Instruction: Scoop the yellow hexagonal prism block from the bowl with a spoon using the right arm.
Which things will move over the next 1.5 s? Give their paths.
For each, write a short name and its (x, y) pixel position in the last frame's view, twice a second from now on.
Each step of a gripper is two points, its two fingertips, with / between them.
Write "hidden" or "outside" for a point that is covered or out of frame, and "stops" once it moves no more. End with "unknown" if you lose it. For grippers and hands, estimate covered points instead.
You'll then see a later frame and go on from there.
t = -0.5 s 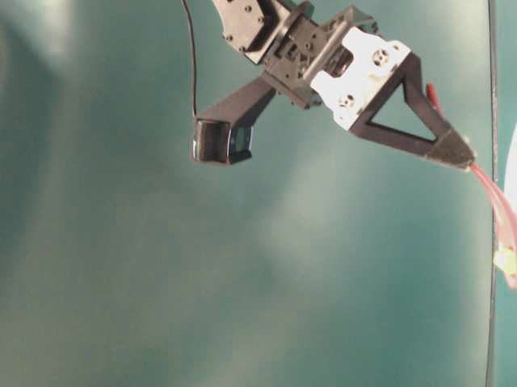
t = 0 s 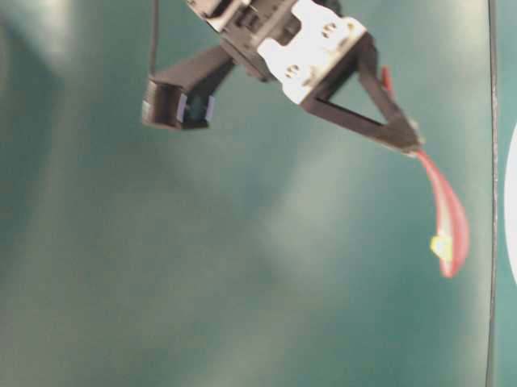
red plastic spoon: (437, 181) (368, 163) (340, 158) (338, 160)
yellow hexagonal prism block: (442, 247) (369, 223) (338, 217) (336, 219)
robot's right gripper: (404, 151)/(405, 149) (312, 119)/(323, 122) (302, 116)/(313, 120) unknown

